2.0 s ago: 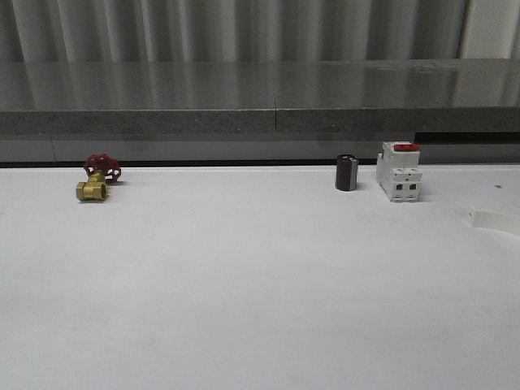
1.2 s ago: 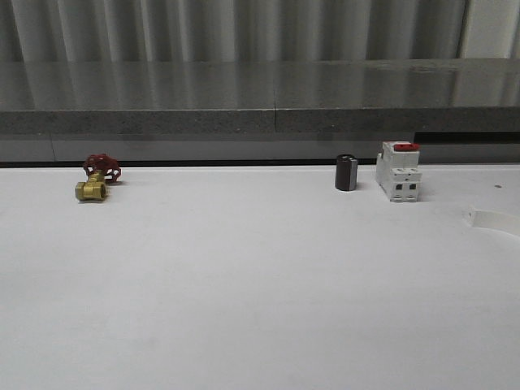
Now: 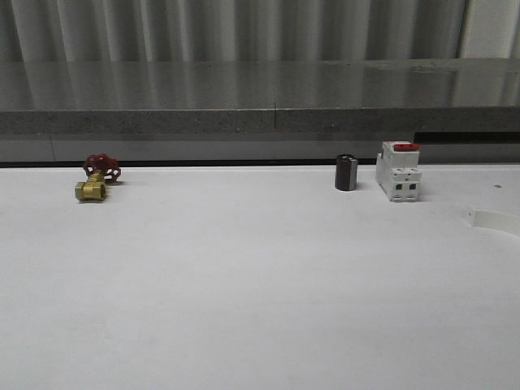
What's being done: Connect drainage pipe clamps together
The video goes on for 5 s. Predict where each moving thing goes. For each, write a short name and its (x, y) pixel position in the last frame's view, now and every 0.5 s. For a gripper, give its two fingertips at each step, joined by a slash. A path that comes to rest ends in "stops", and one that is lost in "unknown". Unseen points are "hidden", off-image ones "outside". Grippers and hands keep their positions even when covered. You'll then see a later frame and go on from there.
white half-ring pipe clamp: hidden hidden hidden hidden hidden hidden (16, 145) (80, 156) (173, 172) (202, 201) (206, 217)
robot's left gripper: outside outside outside outside outside outside outside (45, 175)/(60, 173) (135, 182)/(149, 179) (183, 215)/(196, 212) (181, 234)/(194, 232)

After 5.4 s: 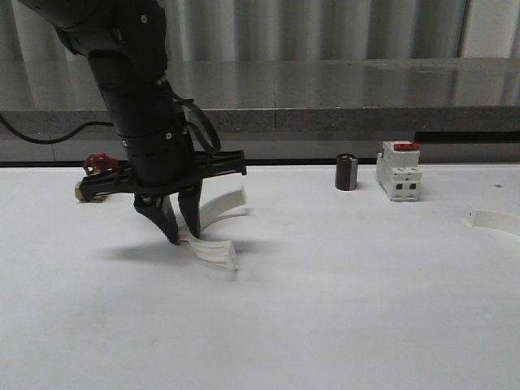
robot's left gripper: (183, 241)/(197, 238) (165, 241)/(220, 232) (120, 162)/(179, 161) outside outside outside outside stops

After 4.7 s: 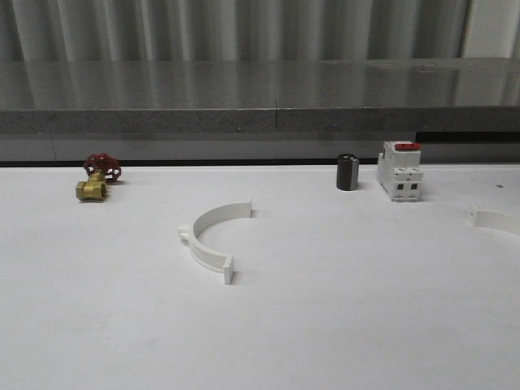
white half-ring pipe clamp: (499, 223) (499, 223) (500, 223) (501, 223) (481, 221) (414, 210) (397, 200) (366, 201) (321, 218) (285, 234) (280, 242)
robot's right gripper: outside outside outside outside (516, 230)/outside (427, 211)/(449, 214) (427, 208)/(449, 210) (366, 196)/(386, 201) (306, 214)/(325, 218) (302, 238)/(321, 241) (297, 247)/(315, 251)

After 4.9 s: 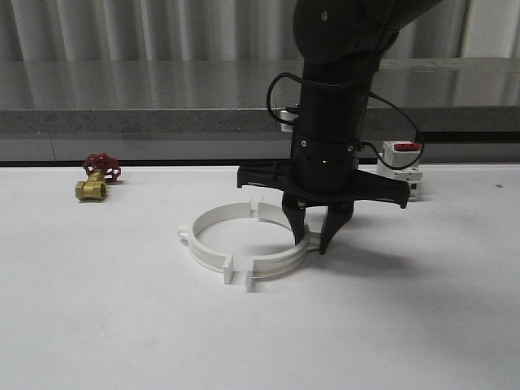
robot's right gripper: (301, 247)/(320, 251) (291, 246)/(309, 250) (285, 242)/(308, 248) (279, 236)/(317, 245) (302, 143)/(343, 145) (506, 63)/outside outside outside outside outside outside

